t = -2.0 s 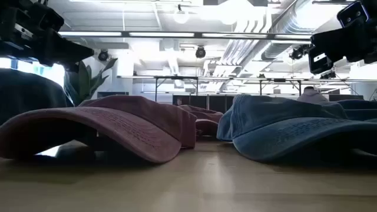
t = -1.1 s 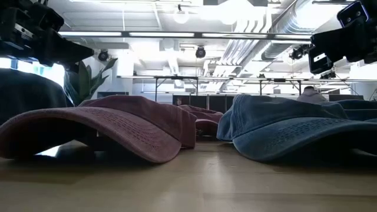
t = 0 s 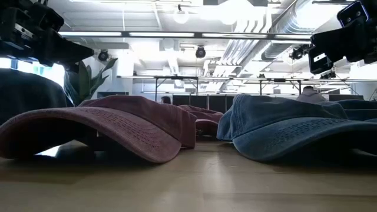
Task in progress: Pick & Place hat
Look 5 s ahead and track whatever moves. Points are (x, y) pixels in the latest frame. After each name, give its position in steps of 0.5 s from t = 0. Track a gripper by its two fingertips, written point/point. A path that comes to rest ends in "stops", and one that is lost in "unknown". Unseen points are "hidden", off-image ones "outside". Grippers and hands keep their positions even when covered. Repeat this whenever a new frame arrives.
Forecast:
robot's left gripper: (92, 54)/(92, 54) (95, 43)/(95, 43) (126, 30)/(125, 29) (200, 72)/(204, 70) (197, 102)/(199, 98) (195, 115)/(197, 110) (190, 107)/(190, 107) (197, 71)/(197, 71) (190, 130)/(190, 130) (182, 110)/(179, 104) (171, 132)/(172, 132)

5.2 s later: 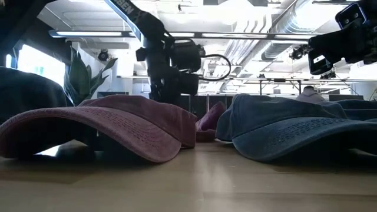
maroon baseball cap: (188, 123) (188, 119) (188, 124) (188, 124) (188, 124) (188, 124) (189, 124) (192, 124) (197, 125) stops
robot's left gripper: (172, 132)/(172, 130) (175, 106)/(175, 104) (168, 111)/(164, 103) (163, 113)/(161, 110) (153, 92)/(154, 93) (143, 91)/(146, 90) (143, 96)/(147, 97) (137, 107)/(143, 111) (151, 94)/(155, 98) (182, 99)/(187, 101) (174, 119)/(179, 119)
robot's right gripper: (311, 42)/(310, 43) (311, 42)/(310, 43) (311, 42)/(310, 43) (307, 36)/(306, 37) (291, 28)/(291, 28) (259, 40)/(258, 40) (195, 88)/(195, 88) (232, 120)/(232, 119) (218, 122)/(217, 121) (209, 139)/(206, 133) (214, 136)/(214, 136)

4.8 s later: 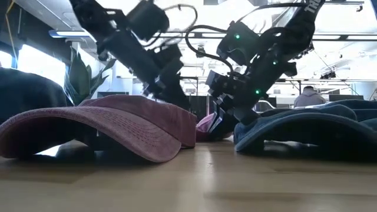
maroon baseball cap: (195, 126) (201, 124) (202, 126) (202, 126) (203, 126) (203, 125) (204, 125) (205, 125) (205, 124) (201, 126) (199, 127)
blue denim baseball cap: (307, 131) (318, 131) (318, 131) (319, 131) (320, 132) (320, 132) (319, 131) (319, 131) (318, 130) stops
robot's left gripper: (184, 109)/(189, 108) (161, 123)/(166, 125) (184, 98)/(187, 97) (169, 136)/(172, 137) (174, 101)/(175, 103) (199, 112)/(200, 115) (203, 123)/(203, 132) (188, 125)/(187, 134) (184, 125)/(184, 125) (168, 127)/(168, 127) (168, 121)/(168, 121)
robot's right gripper: (208, 139)/(208, 138) (220, 130)/(219, 130) (217, 126)/(217, 126) (219, 128)/(219, 128) (224, 130)/(221, 127) (230, 141)/(223, 133) (228, 136)/(226, 134) (226, 115)/(224, 114) (236, 123)/(229, 120) (209, 114)/(209, 113) (203, 143)/(203, 143)

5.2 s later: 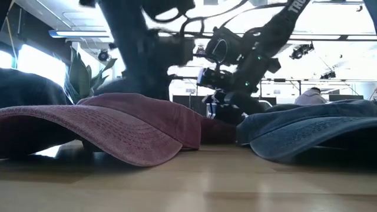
maroon baseball cap: (199, 127) (198, 121) (198, 121) (197, 124) (204, 116) (224, 86) (256, 64) (293, 81) (295, 89) (301, 94) (304, 101)
blue denim baseball cap: (316, 131) (316, 131) (316, 131) (312, 129) (309, 129) stops
robot's left gripper: (167, 120)/(167, 120) (174, 104)/(174, 104) (168, 114)/(168, 114) (176, 114)/(176, 114) (178, 91)/(176, 94) (161, 89)/(158, 95) (173, 98)/(175, 103) (173, 102)/(175, 107) stops
robot's right gripper: (211, 144)/(211, 144) (209, 128)/(209, 128) (236, 118)/(228, 114) (215, 140)/(211, 131) (211, 130)/(210, 128) (225, 62)/(225, 63) (256, 35)/(256, 35) (286, 62)/(287, 62) (285, 63)/(286, 63) (290, 66)/(290, 66) (295, 77)/(296, 77)

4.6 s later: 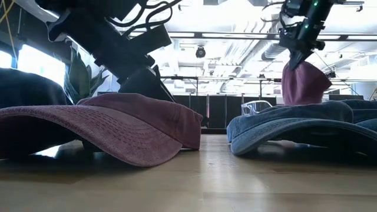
maroon baseball cap: (303, 95) (305, 102) (305, 104) (306, 104) (306, 110) stops
blue denim baseball cap: (308, 129) (308, 129) (308, 129) (308, 129) (308, 129) (308, 129) (299, 125) (256, 108) (222, 95) (229, 109) (236, 127)
robot's left gripper: (174, 102)/(176, 108) (174, 103)/(176, 108) (175, 104)/(177, 109) (178, 101)/(180, 105) (178, 101)/(179, 106) (179, 102)/(179, 107) (180, 101)/(180, 106) (176, 97)/(177, 103) (149, 32)/(150, 38) (154, 58)/(146, 62) (162, 73)/(159, 78)
robot's right gripper: (292, 69)/(292, 69) (295, 77)/(296, 77) (295, 77)/(301, 74) (282, 81)/(284, 80) (298, 93)/(299, 92) (279, 72)/(279, 73) (290, 107)/(280, 105) (272, 125)/(271, 124) (221, 50)/(221, 50) (260, 118)/(255, 118) (239, 101)/(231, 100)

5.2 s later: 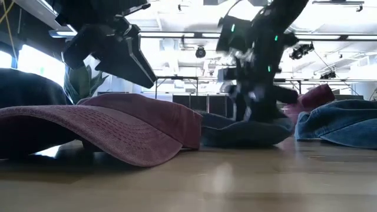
blue denim baseball cap: (236, 128) (241, 127) (241, 127) (239, 130) (238, 130) (236, 129) (220, 116) (244, 129) (260, 136) (261, 135) (258, 133)
maroon baseball cap: (95, 129) (95, 129) (95, 129) (90, 130) (90, 130) (90, 130) (90, 130) (90, 133) (89, 136) stops
robot's left gripper: (155, 80)/(152, 85) (156, 79)/(153, 84) (154, 82)/(151, 86) (164, 86)/(159, 90) (163, 93)/(158, 98) (163, 93)/(158, 98) (155, 87)/(153, 92) (159, 94)/(161, 96) (181, 121)/(183, 122) (186, 138)/(187, 137) (198, 142)/(198, 141)
robot's right gripper: (247, 136)/(238, 131) (245, 130)/(245, 130) (225, 115)/(222, 114) (208, 130)/(201, 126) (234, 136)/(223, 130) (231, 141)/(231, 141) (222, 108)/(222, 108) (235, 122)/(235, 122) (240, 134)/(240, 134) (238, 130)/(238, 129) (223, 100)/(223, 100)

